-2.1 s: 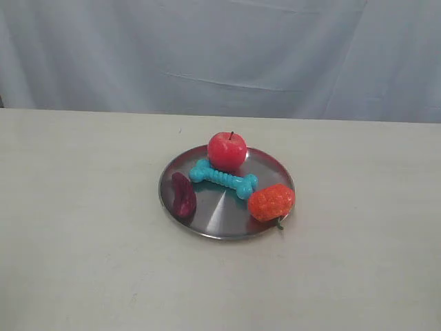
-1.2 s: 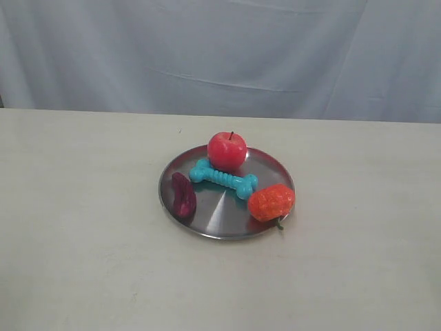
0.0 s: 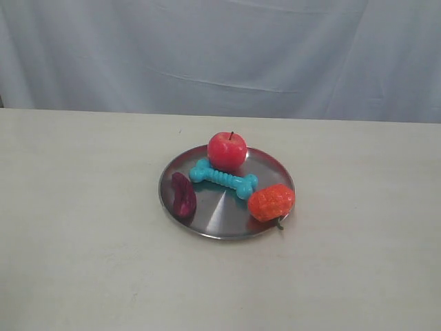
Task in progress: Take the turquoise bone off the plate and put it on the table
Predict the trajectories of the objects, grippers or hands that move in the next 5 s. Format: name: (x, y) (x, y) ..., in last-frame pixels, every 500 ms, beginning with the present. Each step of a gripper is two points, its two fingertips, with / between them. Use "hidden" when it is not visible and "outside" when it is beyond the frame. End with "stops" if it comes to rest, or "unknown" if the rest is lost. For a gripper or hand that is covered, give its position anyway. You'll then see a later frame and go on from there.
turquoise toy bone: (223, 179) (223, 179) (223, 179) (223, 179) (223, 179) (223, 179) (223, 150) (267, 64) (341, 26) (351, 90) (319, 173)
robot's right gripper: outside (309, 85)/(309, 85) (238, 150)/(254, 137) (230, 179)/(248, 163) (221, 185)/(239, 171) (224, 185)/(234, 176) (223, 181)/(233, 173) (242, 59)/(258, 53) (351, 1)/outside (336, 103)/(355, 99) (313, 174)/(329, 171)

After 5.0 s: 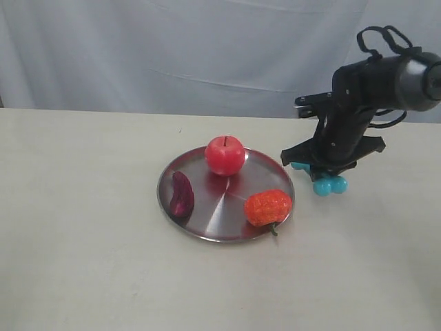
turquoise toy bone: (319, 173) (325, 192) stops
robot's right gripper: (313, 174)/(329, 171) (319, 194)/(335, 191) (315, 199)/(345, 192) (367, 67)/(386, 63) outside outside outside outside outside outside outside

